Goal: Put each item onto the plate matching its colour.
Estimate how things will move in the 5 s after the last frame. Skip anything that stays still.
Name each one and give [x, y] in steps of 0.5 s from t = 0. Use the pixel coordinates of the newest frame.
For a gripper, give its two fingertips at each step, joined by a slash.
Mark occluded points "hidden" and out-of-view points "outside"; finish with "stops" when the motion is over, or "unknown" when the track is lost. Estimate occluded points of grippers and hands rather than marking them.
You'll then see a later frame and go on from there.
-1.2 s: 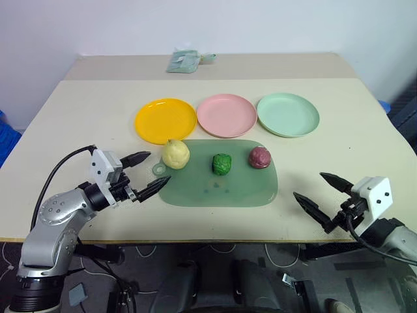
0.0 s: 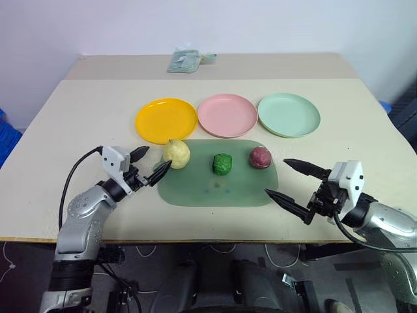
pale yellow pear: [176, 154] [176, 149] [177, 148] [177, 148] [177, 148] [176, 144] [157, 124] hidden [156, 117] stops
left gripper: [150, 147]/[172, 160] [160, 141]/[182, 153] [167, 132]/[190, 144] [169, 126]/[192, 137] [167, 129]/[189, 138] [168, 132]/[186, 137] [150, 113]/[167, 115] [162, 95]/[185, 101] [192, 114]/[211, 130] [185, 138]/[195, 163] [178, 152]/[186, 181]
right gripper: [265, 189]/[283, 160] [259, 187]/[277, 158] [260, 187]/[279, 158] [262, 188]/[282, 160] [263, 190]/[283, 162] [264, 189]/[284, 161] [263, 180]/[284, 152] [263, 176]/[286, 150] [258, 178]/[281, 153] [235, 176]/[254, 152] [222, 175]/[238, 152]

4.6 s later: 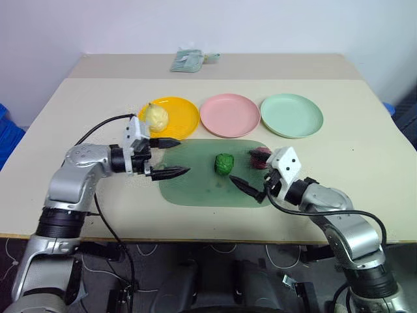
pale yellow pear: [156, 117] [154, 118] [152, 119] [150, 119] [147, 120] [149, 119] [150, 119] [151, 119] [149, 119] stops
bumpy green vegetable: [225, 164] [223, 164] [224, 147] [258, 90] hidden [306, 108] [305, 108] [306, 109] [304, 108] stops
round purple-red fruit: [262, 158] [260, 157] [259, 157] [259, 156] [256, 155] [258, 156] [258, 156] [258, 156] [251, 132] [234, 121] [230, 124]
left gripper: [181, 142]/[190, 169] [177, 155]/[185, 184] [172, 161]/[180, 192] [170, 156]/[181, 186] [176, 146]/[191, 174] [199, 136]/[212, 161] [194, 142]/[203, 170] [184, 148]/[193, 178] [176, 149]/[188, 178] [167, 148]/[182, 176] [160, 144]/[181, 167]
right gripper: [229, 175]/[248, 152] [220, 175]/[236, 152] [215, 155]/[232, 139] [247, 94]/[268, 87] [267, 101]/[289, 92] [288, 123]/[313, 107] [266, 145]/[289, 127] [249, 159]/[268, 141] [241, 136]/[258, 122] [226, 120]/[245, 107] [233, 123]/[253, 106]

